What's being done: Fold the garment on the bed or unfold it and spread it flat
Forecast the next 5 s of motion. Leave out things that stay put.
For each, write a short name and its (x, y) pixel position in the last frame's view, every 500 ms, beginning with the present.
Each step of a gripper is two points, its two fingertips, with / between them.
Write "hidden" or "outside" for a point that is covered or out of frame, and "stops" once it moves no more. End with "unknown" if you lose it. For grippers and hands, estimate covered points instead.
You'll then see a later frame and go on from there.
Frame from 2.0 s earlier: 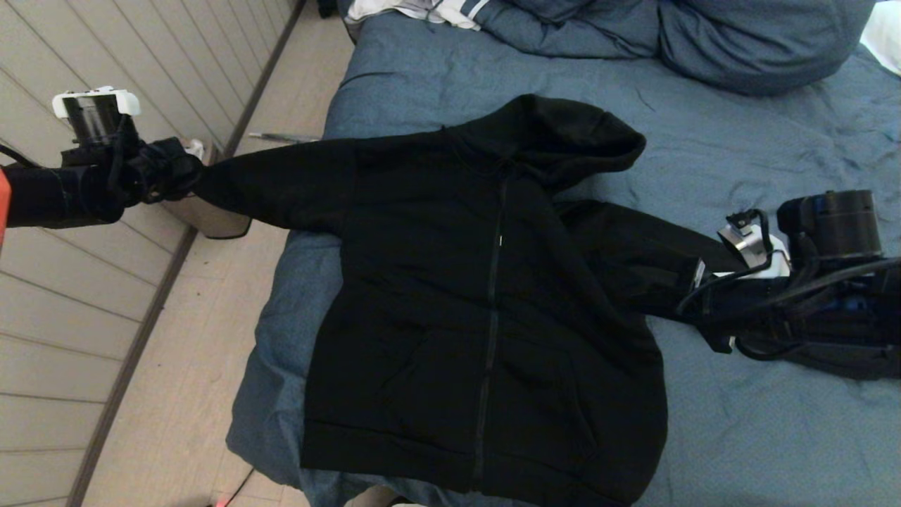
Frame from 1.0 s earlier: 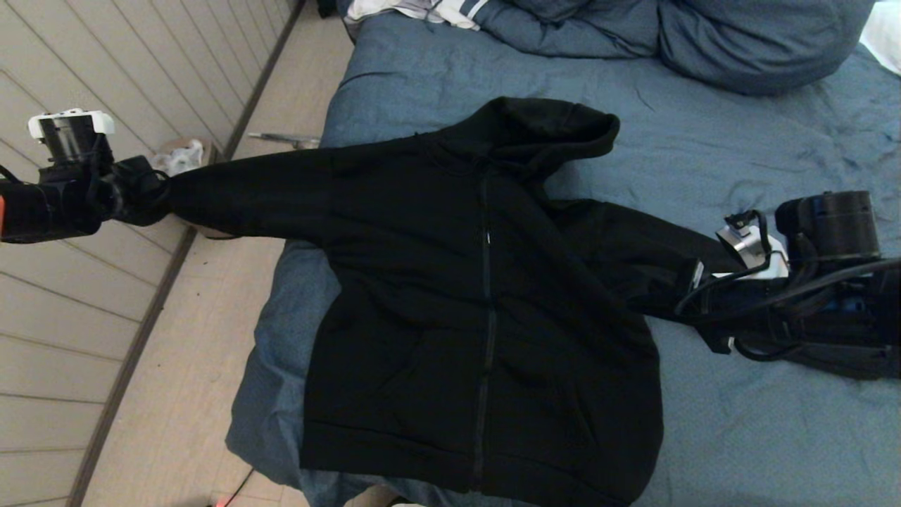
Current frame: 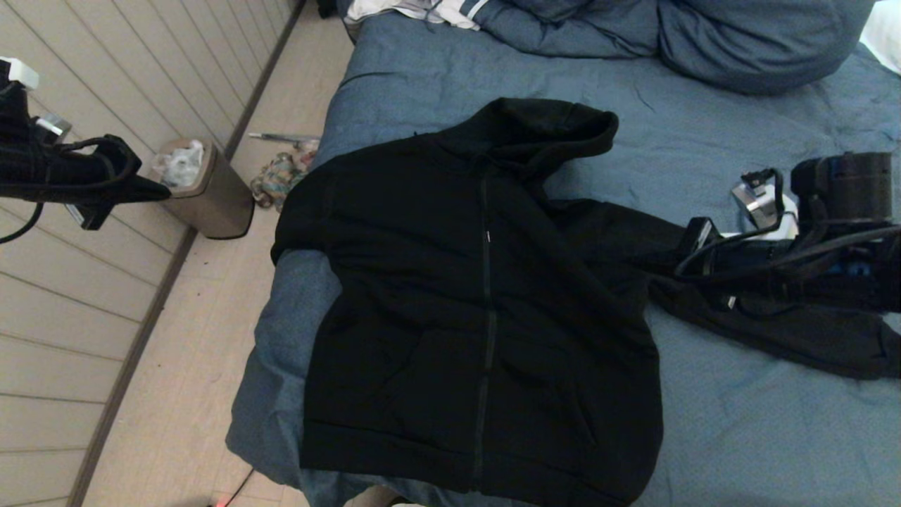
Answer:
robot's left gripper: (169, 197)/(170, 196) (213, 243)/(214, 242) (219, 259)/(220, 258) (224, 263)/(225, 262) (226, 268)/(227, 267) (235, 275)/(235, 274) (242, 277)/(242, 276) stops
robot's right gripper: (640, 260)/(641, 261) (628, 173)/(629, 174) (584, 217)/(586, 217) (637, 205)/(639, 205) (884, 275)/(887, 276) outside outside (847, 335)/outside (848, 339)/(881, 360) outside outside

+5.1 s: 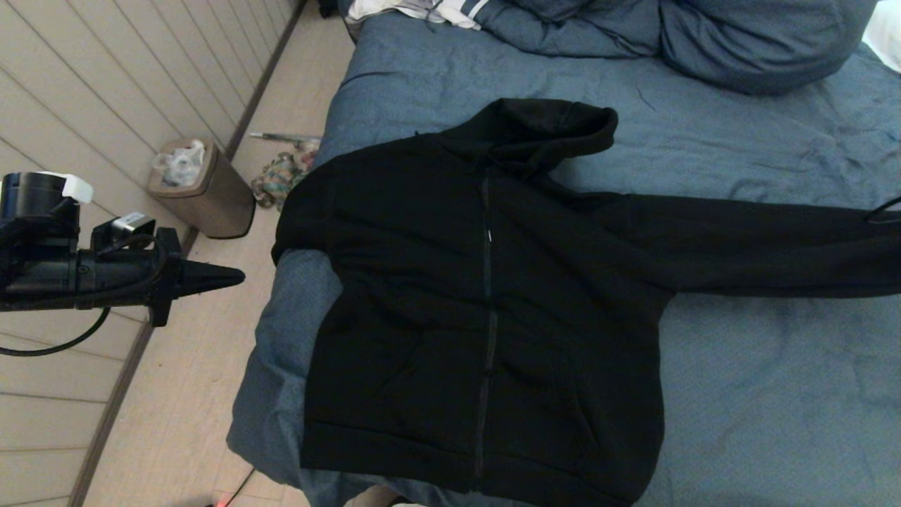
robot's left gripper: (245, 279)/(245, 277) (245, 279)/(246, 278) (245, 279)/(245, 278) (164, 224)/(165, 223) outside outside outside outside outside stops

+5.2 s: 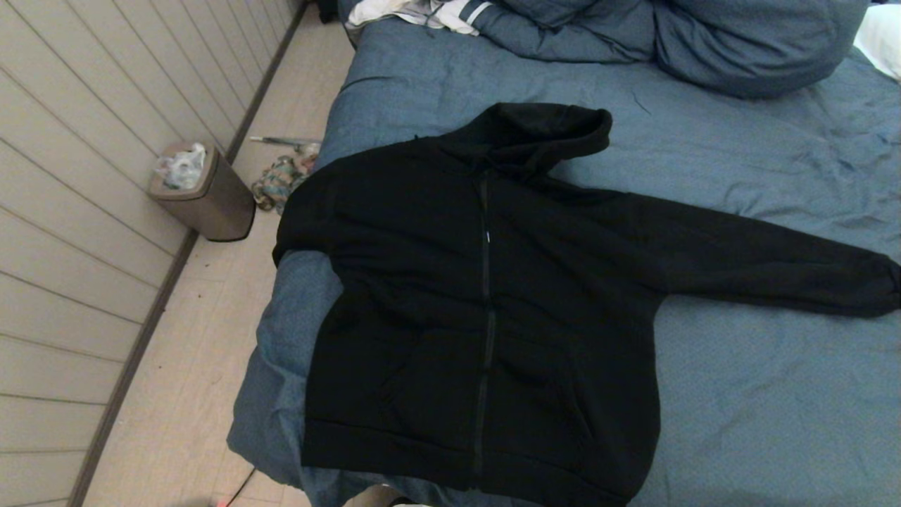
robot's right gripper: outside outside outside outside outside (889, 233)/(891, 234) outside outside (875, 296)/outside (868, 308)/(898, 322) outside

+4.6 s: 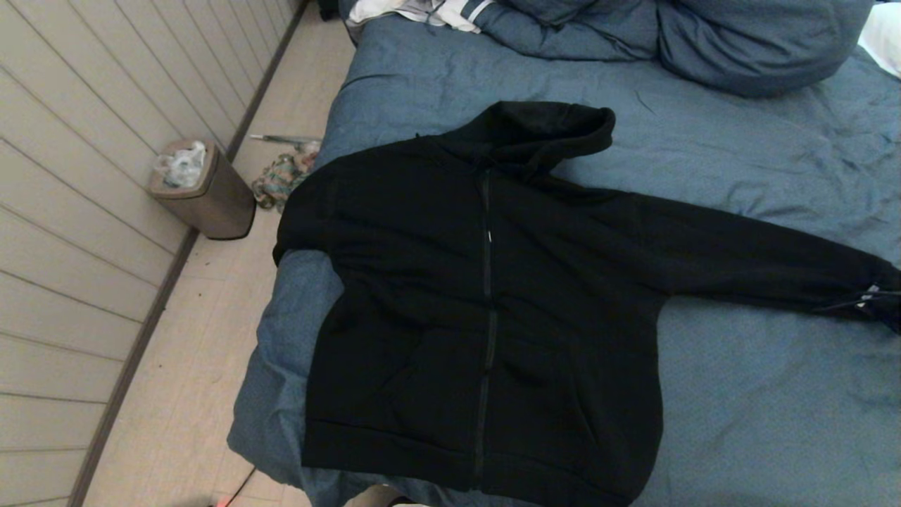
black zip-up hoodie: (507, 294) (507, 293) (502, 292) (496, 292) (488, 296) (479, 300) stops
robot's left gripper: outside outside outside outside outside outside outside outside outside outside (12, 340)/(13, 340)
robot's right gripper: (876, 311)/(891, 319) outside (826, 211)/(830, 213) (690, 141)/(694, 143) (561, 123)/(565, 125) (477, 177)/(482, 178) (444, 218)/(458, 219) (427, 204)/(478, 206) (496, 184)/(502, 184) (653, 203)/(655, 203) (826, 222)/(829, 223)

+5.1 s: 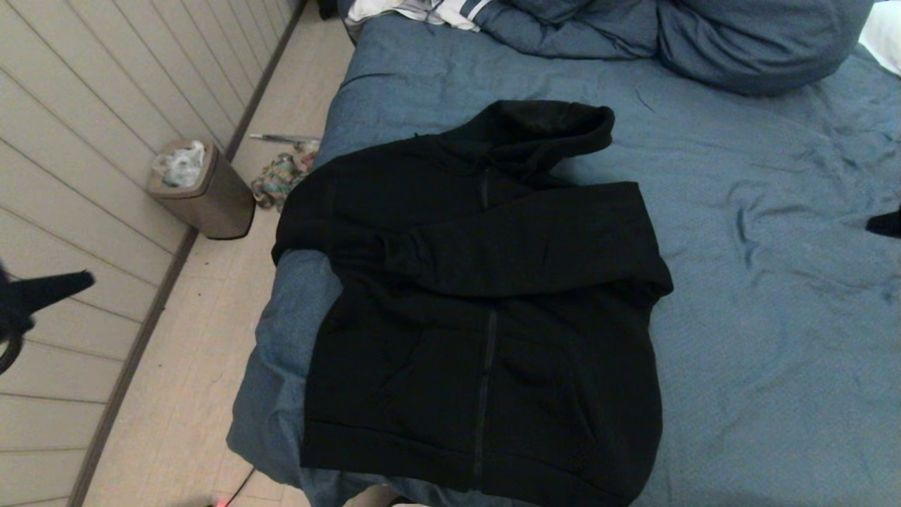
robot's left gripper: (92, 280)/(94, 279) (248, 270)/(249, 269) (246, 251)/(252, 247) (269, 238)/(292, 217) (291, 241)/(314, 203) (321, 264)/(349, 226) (328, 265)/(356, 228) (325, 234)/(334, 222) (294, 179)/(295, 177) (383, 159)/(385, 158) (454, 241)/(456, 241)
robot's right gripper: (875, 225)/(879, 226) outside outside outside outside outside outside outside outside (867, 230)/(870, 232) (830, 265)/(832, 266)

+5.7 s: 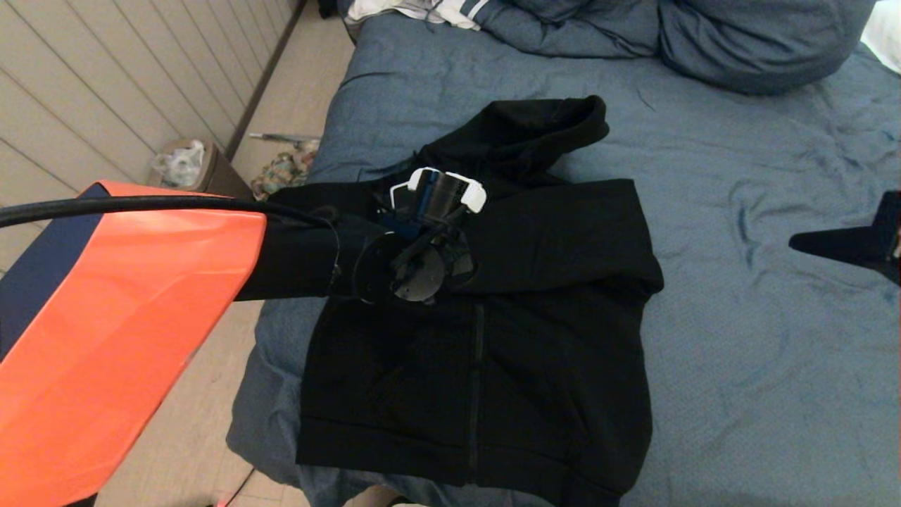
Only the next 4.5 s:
black zip-up hoodie: (472, 306) (472, 306) (472, 306) (472, 306) (472, 306) (472, 306) (472, 306) (469, 304) (464, 301) (454, 296)
robot's left gripper: (434, 258)/(458, 252) (467, 224)/(531, 209) (353, 186)/(397, 164) (289, 196)/(290, 195) (280, 228)/(306, 205) (288, 250)/(320, 220) (297, 245)/(318, 225) (295, 220)/(296, 219) (232, 168)/(233, 167) (143, 119)/(144, 117)
robot's right gripper: (799, 240)/(801, 242) (786, 251)/(787, 252) (788, 268)/(790, 270) (770, 283)/(772, 284) (764, 290)/(766, 292) (758, 296)/(760, 297) stops

